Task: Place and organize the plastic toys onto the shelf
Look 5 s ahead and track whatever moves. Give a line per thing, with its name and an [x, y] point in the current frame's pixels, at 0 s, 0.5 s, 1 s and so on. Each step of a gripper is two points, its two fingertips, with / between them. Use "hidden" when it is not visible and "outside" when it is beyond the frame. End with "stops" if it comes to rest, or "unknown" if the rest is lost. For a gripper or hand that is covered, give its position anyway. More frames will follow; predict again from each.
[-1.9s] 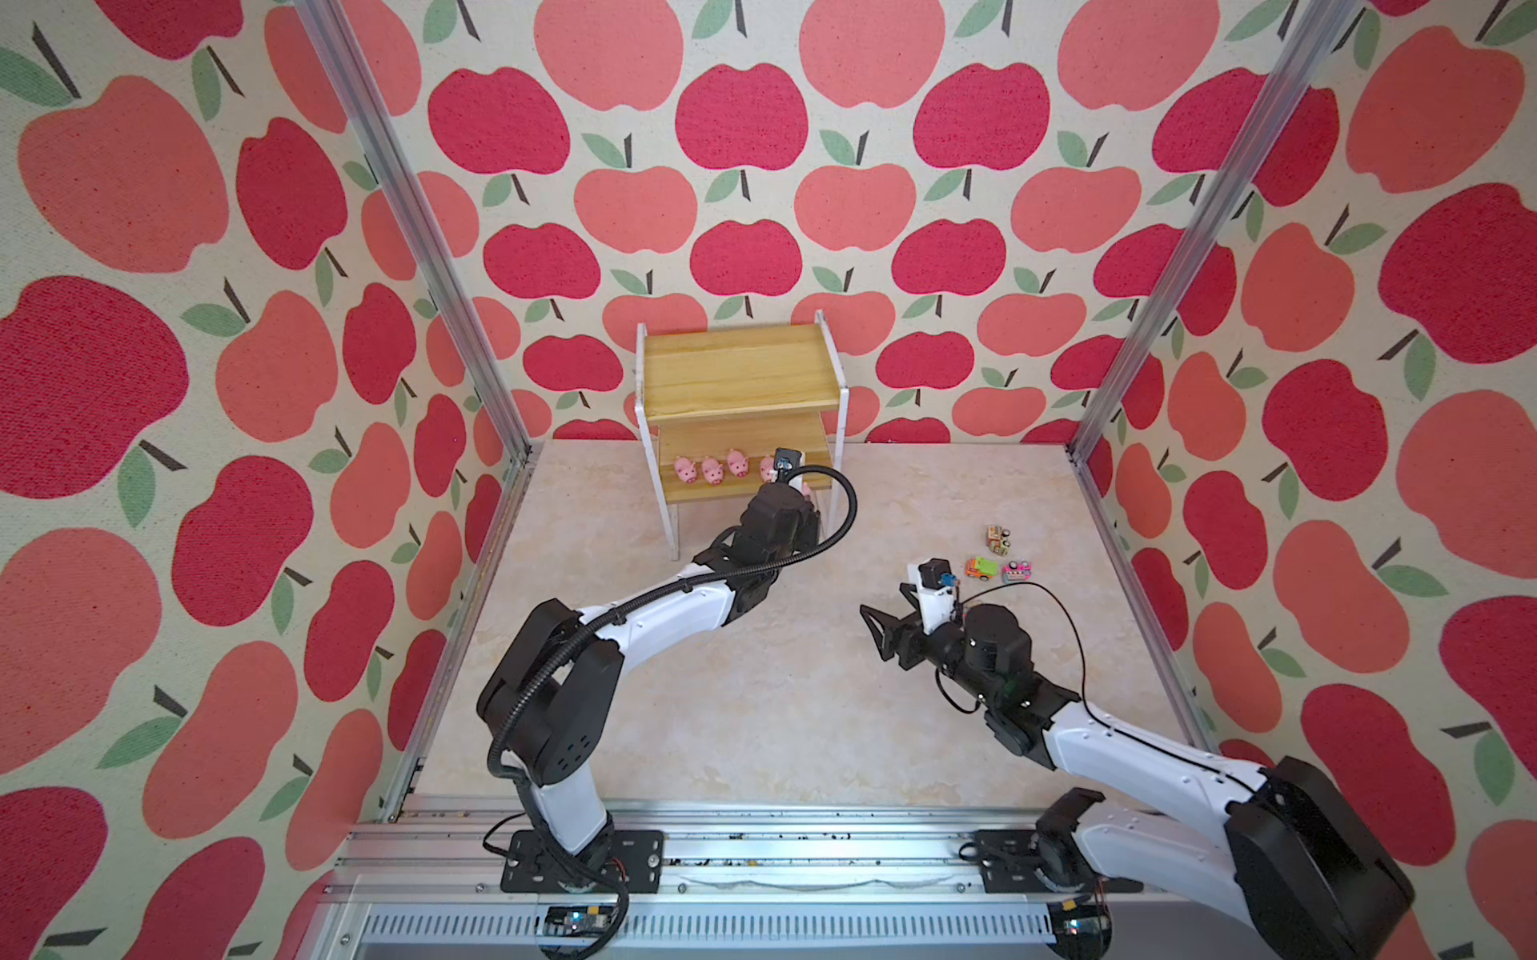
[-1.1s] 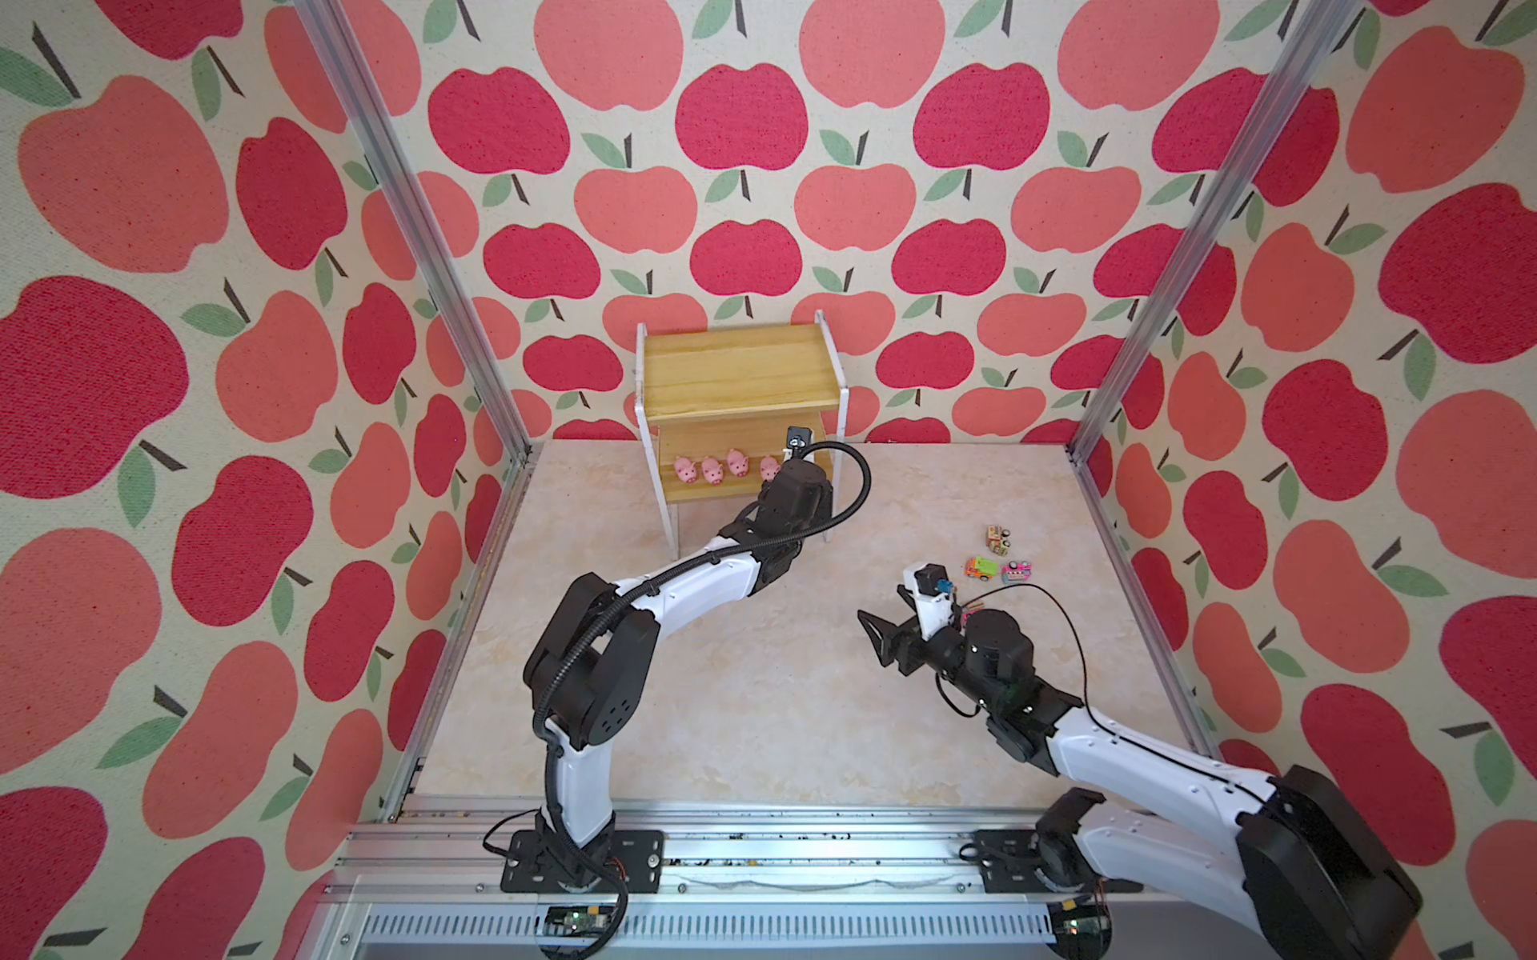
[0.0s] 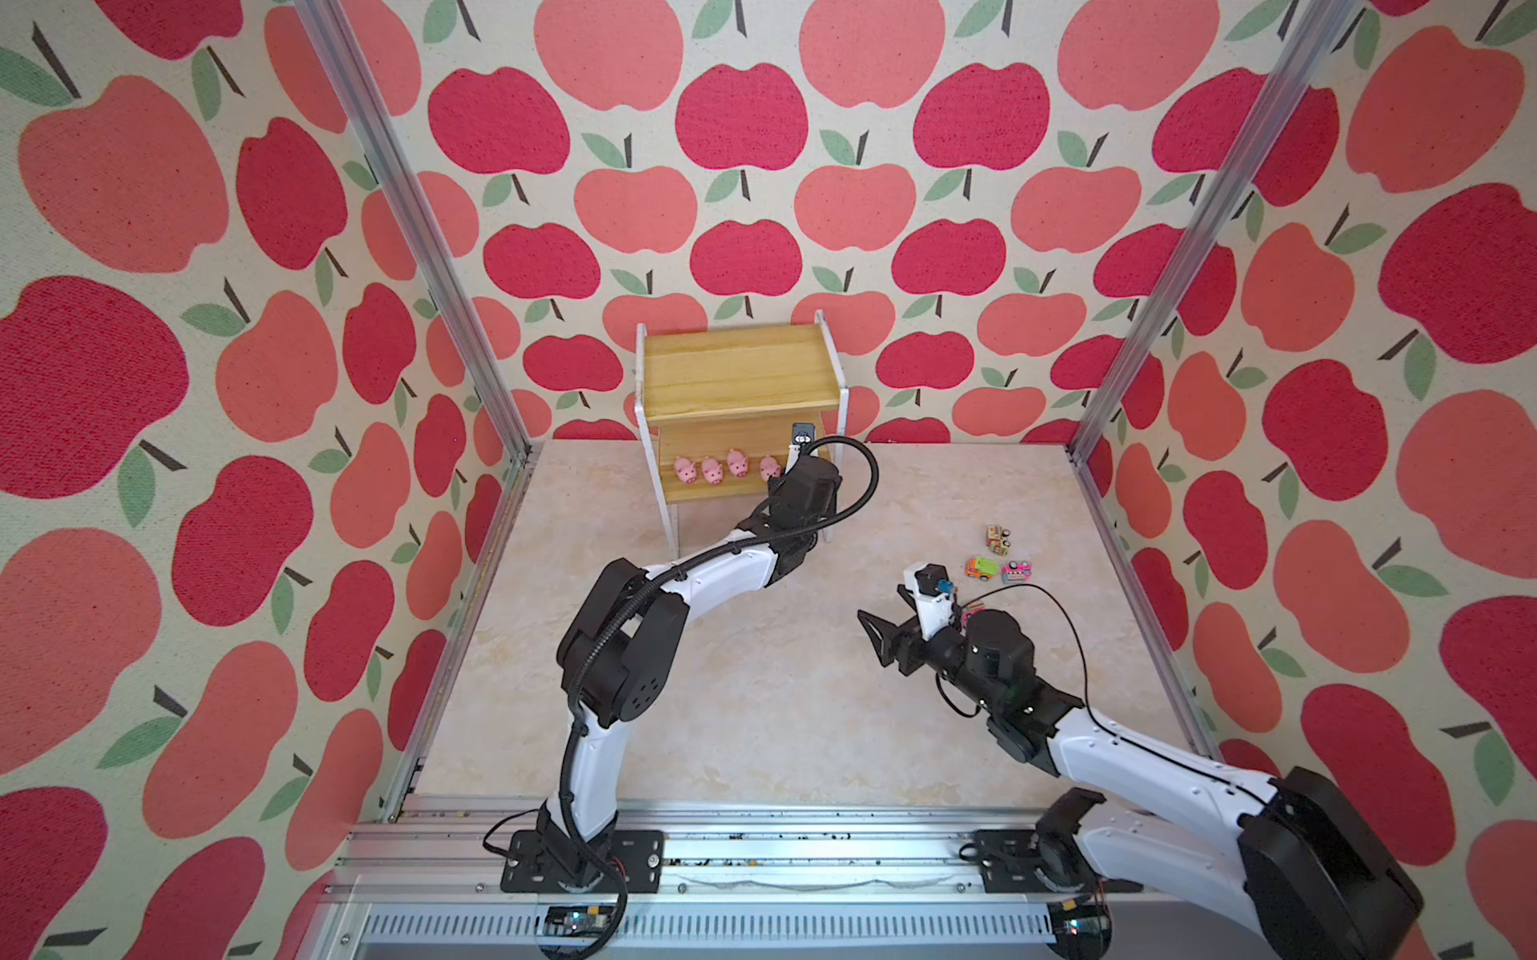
robot's left gripper: [800, 468]/[816, 468] [785, 478]/[818, 481] [755, 509]/[808, 515] [697, 583]/[747, 580] [678, 617]/[715, 603] [674, 622]/[708, 606] [665, 622]/[698, 605] [664, 619]/[696, 602] [662, 620]/[694, 603] [651, 625]/[692, 606] [694, 583]/[747, 583]
robot's right gripper: [859, 614]/[897, 590] [859, 614]/[896, 590] [859, 613]/[897, 590] [851, 605]/[887, 586] [827, 531]/[858, 529] [809, 504]/[831, 514] [801, 487]/[820, 499] [801, 484]/[820, 496] [802, 483]/[820, 496] [832, 520]/[855, 538] [923, 561]/[961, 584]

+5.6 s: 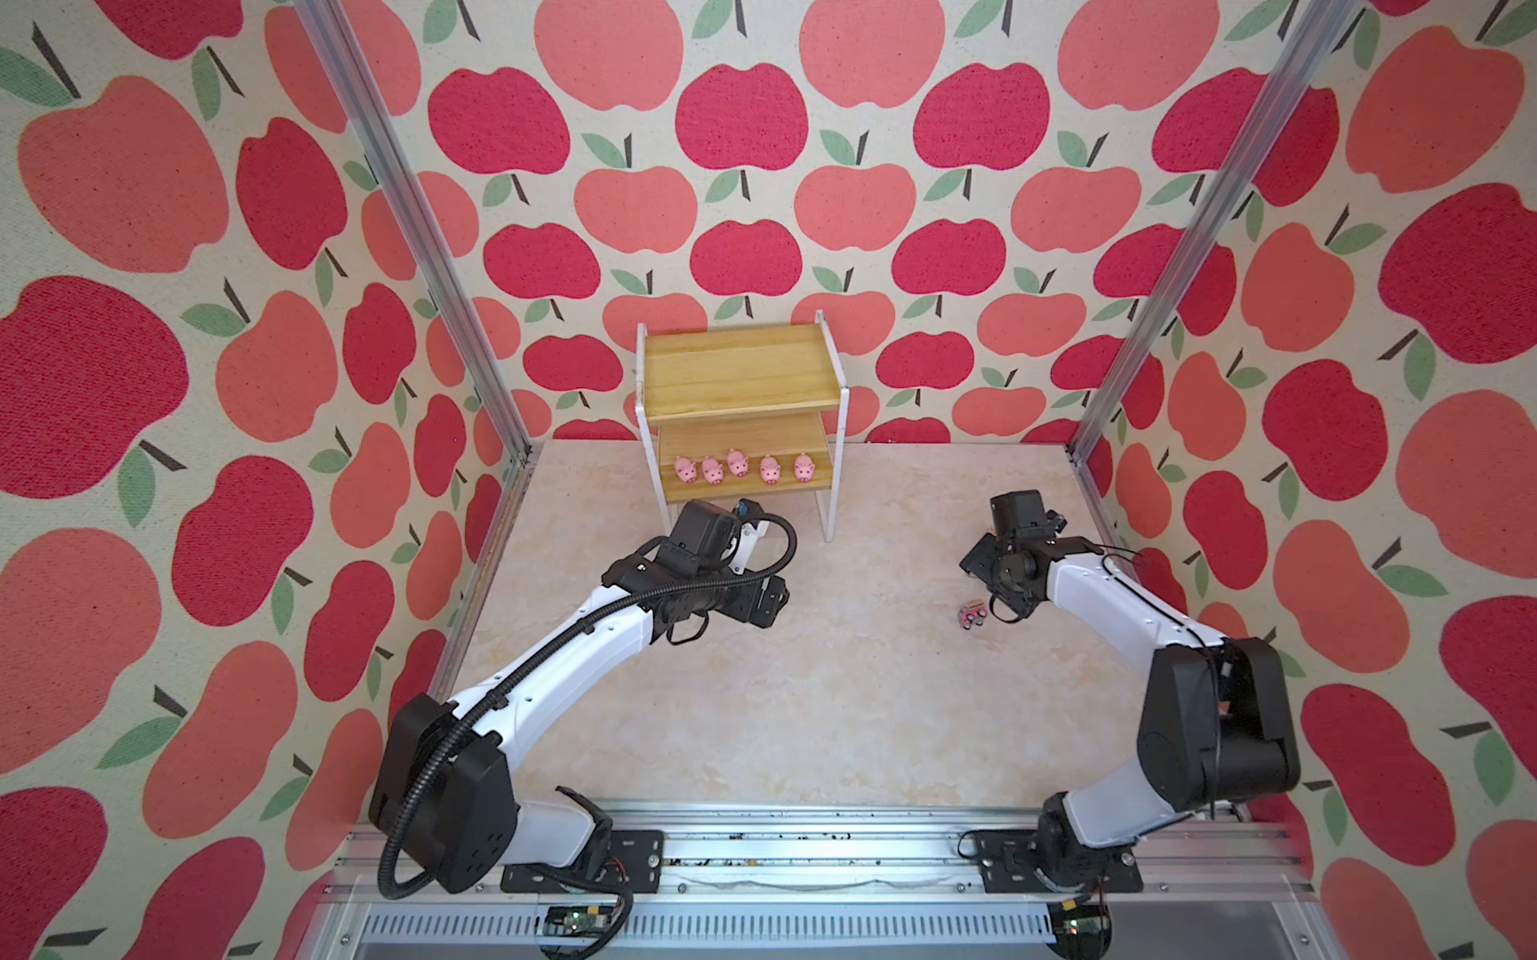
green and orange toy truck: hidden [980, 569] [980, 569] [980, 569] hidden hidden hidden [795, 646] stops
robot's left gripper: [735, 577]/[787, 598] [740, 579]/[789, 608] [742, 578]/[790, 608] [735, 572]/[784, 601] [728, 567]/[777, 595] [704, 559]/[755, 581] [674, 546]/[727, 565] stops
robot's right gripper: [975, 564]/[1012, 595] [978, 548]/[1002, 583] [975, 554]/[988, 590] [979, 563]/[986, 584] [966, 562]/[977, 576] [889, 587]/[905, 589] [802, 648]/[815, 639] [786, 670]/[807, 650] [783, 664]/[810, 640] stops

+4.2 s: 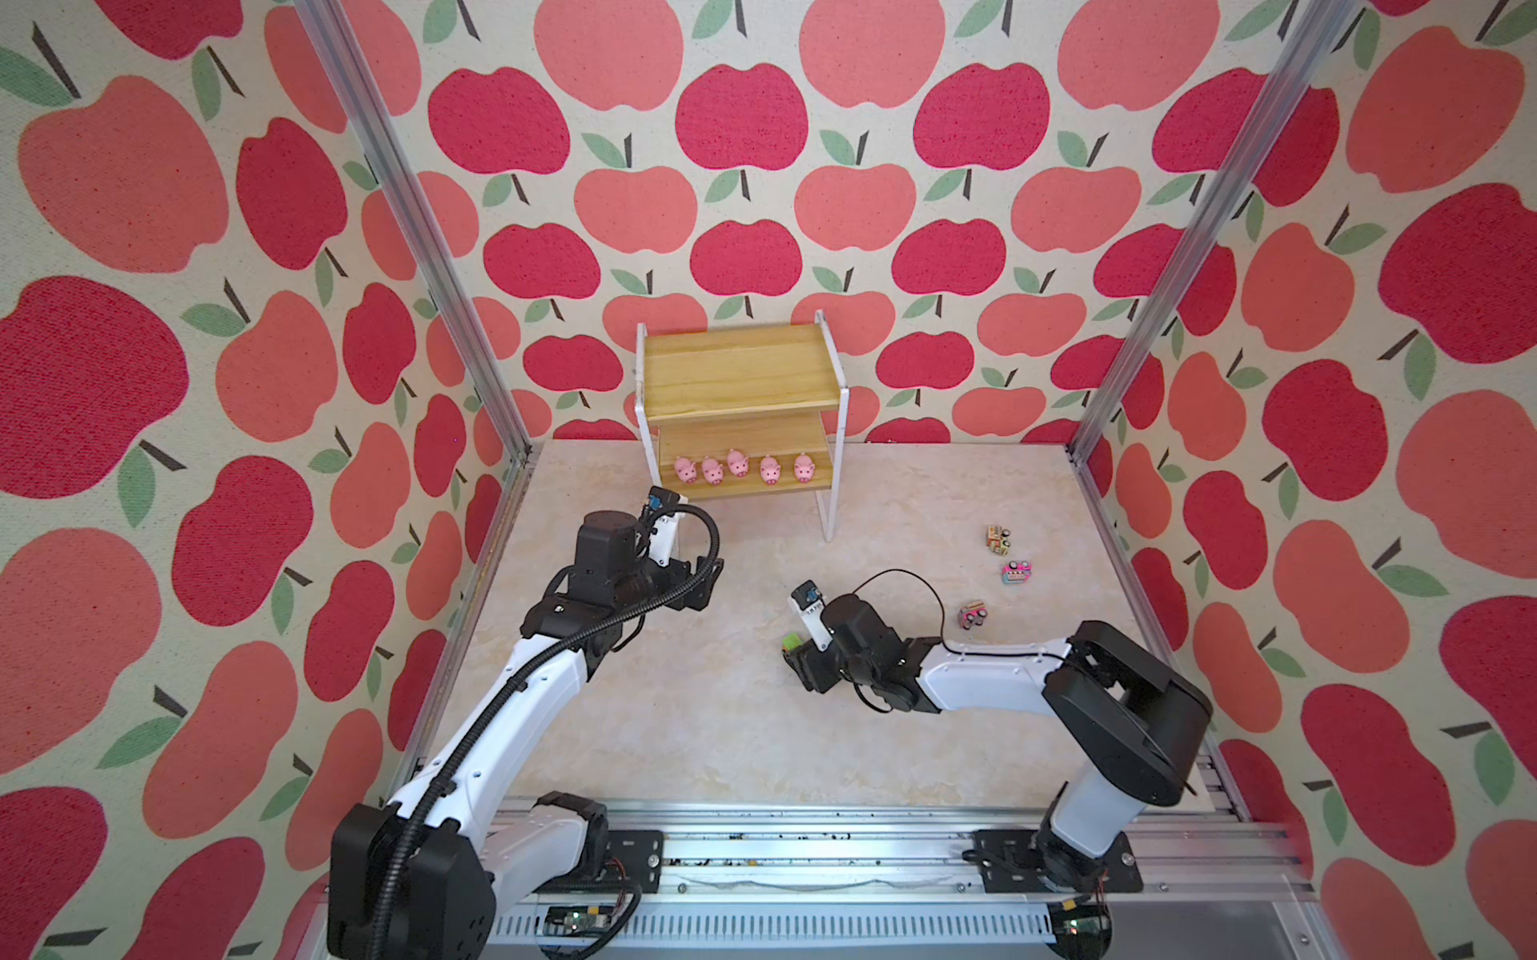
green and orange toy truck: [797, 646] [797, 646] [797, 646] [788, 618] [785, 528] [809, 384] [792, 367] [800, 370] [802, 372] hidden hidden
robot's left gripper: [668, 546]/[722, 564] [668, 544]/[721, 562] [668, 543]/[721, 562] [668, 543]/[721, 561] [664, 538]/[718, 557] [680, 539]/[734, 560] [718, 558]/[769, 589] [720, 558]/[771, 591] [721, 561]/[771, 593] [708, 556]/[760, 585] [705, 554]/[758, 583]
robot's right gripper: [785, 657]/[813, 636] [783, 649]/[809, 631] [789, 660]/[808, 646] [785, 650]/[798, 641] [772, 544]/[787, 534] [800, 399]/[819, 393] [784, 380]/[802, 376] [794, 376]/[812, 374] [786, 375]/[816, 373] [781, 339]/[829, 336] [905, 369]/[961, 372]

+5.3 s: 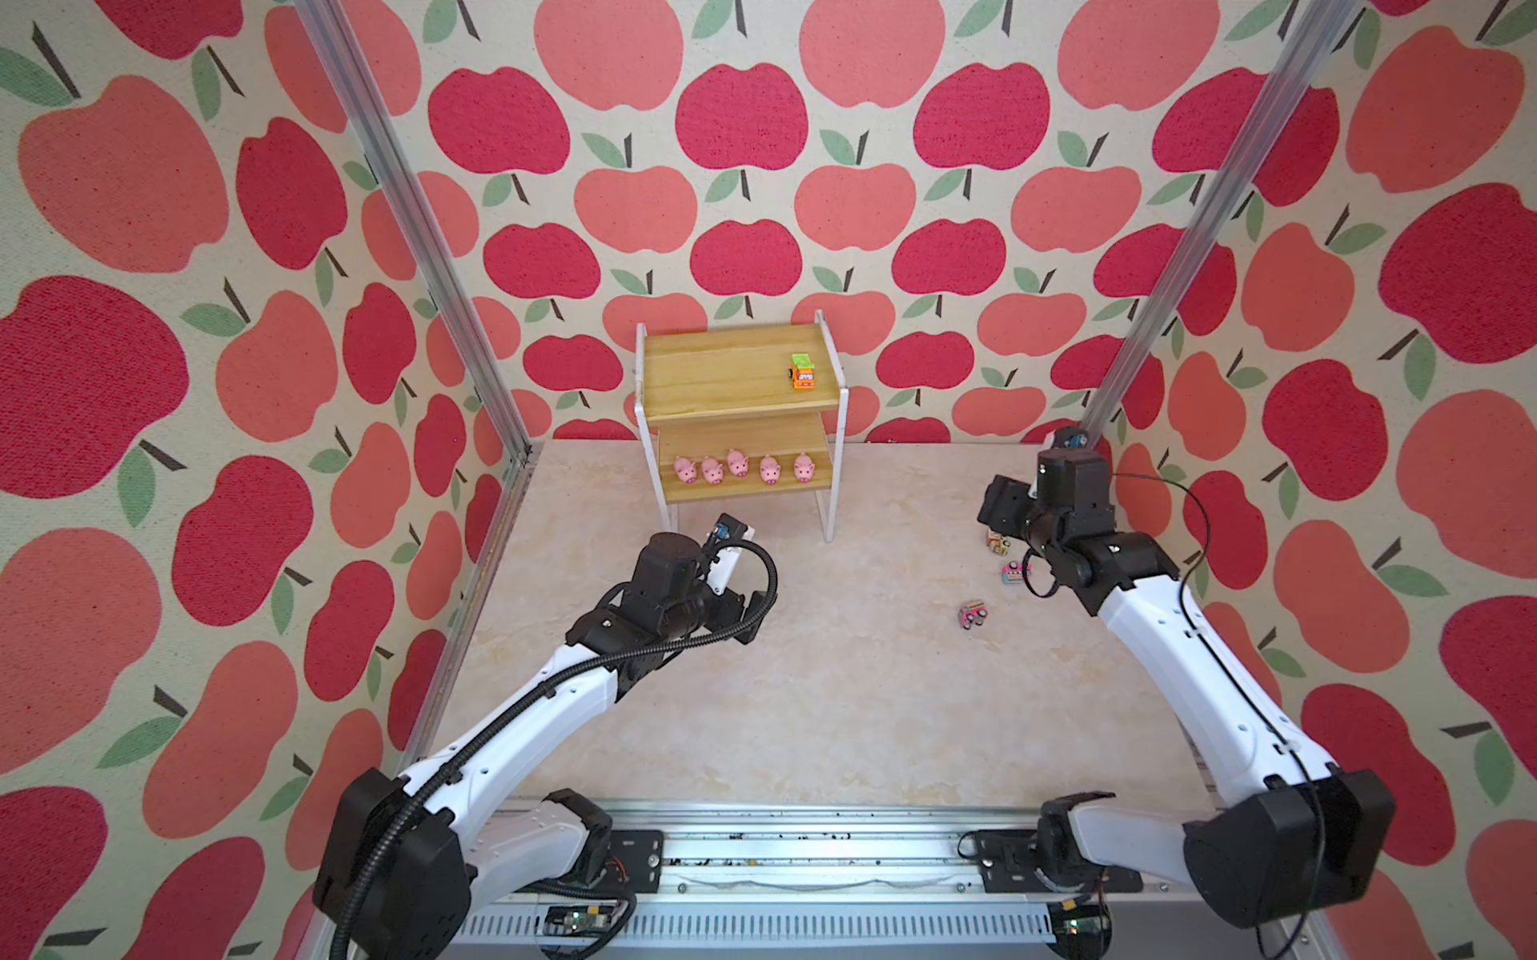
pink and green toy truck: [973, 614] [973, 614] [973, 614] [973, 614] [962, 607] [941, 594] [912, 576] [909, 559] stops
robot's left gripper: [723, 565]/[774, 597] [736, 574]/[785, 608] [737, 574]/[786, 609] [737, 574]/[786, 608] [737, 574]/[787, 609] [740, 574]/[790, 603] [814, 586]/[866, 612] [851, 581]/[902, 602] [876, 558]/[917, 579] [895, 544]/[925, 561] [912, 548]/[929, 558]
robot's right gripper: [987, 490]/[1037, 505] [966, 597]/[1003, 623] [964, 599]/[993, 632] [969, 599]/[989, 628] [968, 605]/[979, 622] [932, 586]/[942, 601] [907, 556]/[913, 569] [908, 541]/[912, 555] stops

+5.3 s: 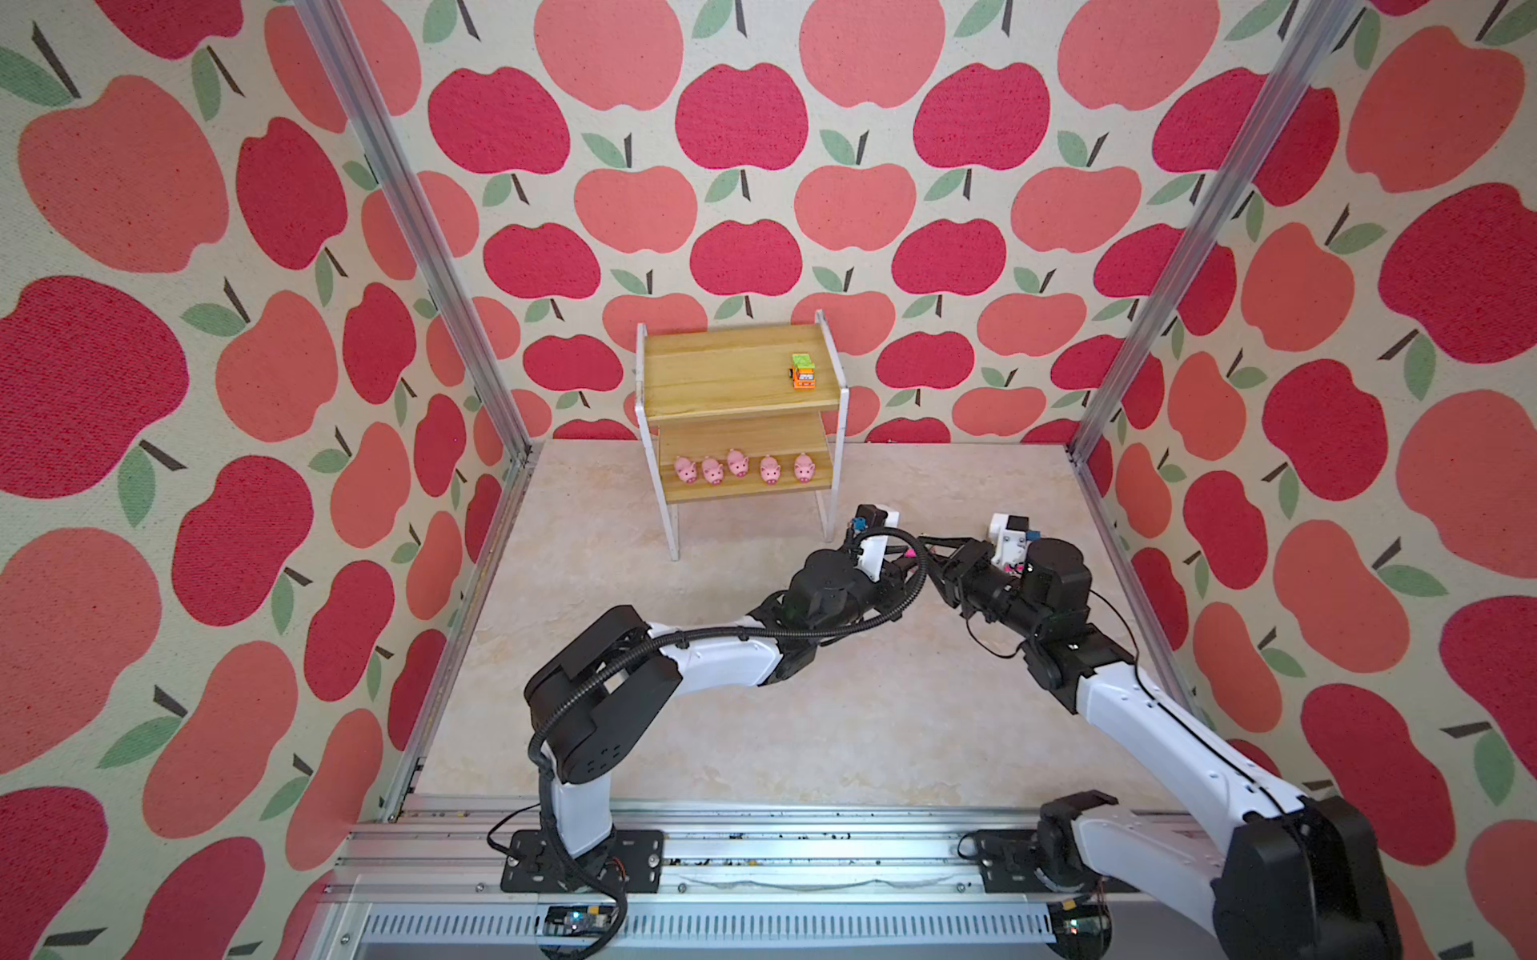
pink and green toy truck: [915, 557] [893, 554] [869, 511] [794, 430] hidden hidden hidden hidden hidden hidden [757, 374]
robot's left gripper: [914, 549]/[929, 558] [902, 543]/[917, 551] [860, 514]/[878, 522] [783, 420]/[806, 422] [747, 375]/[769, 375] [750, 360]/[771, 359] [745, 366]/[766, 365] [747, 372]/[768, 370] [746, 377]/[769, 376] [738, 377]/[776, 375] [706, 357]/[772, 354]
robot's right gripper: [916, 541]/[919, 556] [908, 535]/[918, 562] [925, 496]/[947, 520] [925, 493]/[969, 500] [908, 507]/[958, 497] [912, 510]/[964, 497] [915, 508]/[968, 496] [920, 510]/[972, 498] [921, 513]/[973, 501] [921, 513]/[973, 501] [937, 499]/[995, 496]

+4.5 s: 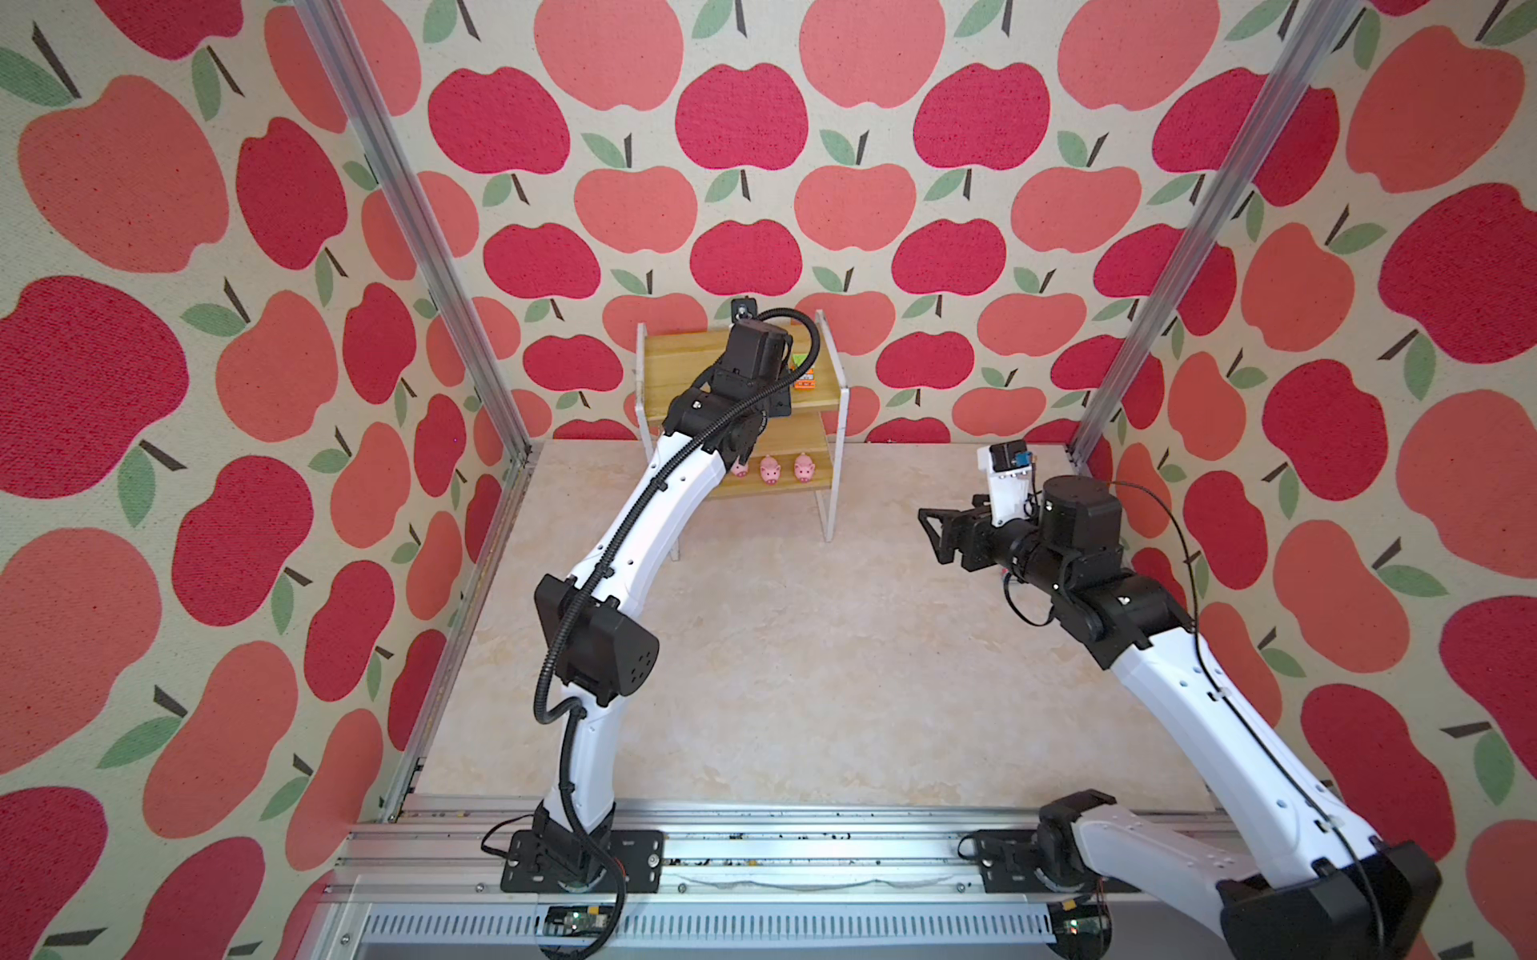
green and brown toy car: hidden [997, 540] [997, 540] [997, 540] [997, 540] [995, 540] [981, 538] [955, 551] stops
robot's left gripper: [739, 378]/[775, 376] [710, 358]/[774, 355] [708, 443]/[774, 468] [744, 555]/[790, 591] [747, 559]/[792, 590] [745, 555]/[791, 585] [752, 546]/[797, 572] [829, 581]/[873, 606] [874, 572]/[921, 589] [917, 550]/[961, 568] [948, 540]/[980, 556]
robot's right gripper: [921, 513]/[972, 501] [934, 501]/[991, 496] [977, 515]/[1032, 525] [982, 526]/[1029, 533] [978, 533]/[1013, 536] [979, 537]/[1003, 538] [968, 530]/[986, 534] [945, 534]/[959, 545] [948, 528]/[954, 543] [961, 526]/[964, 542] [963, 529]/[966, 545]

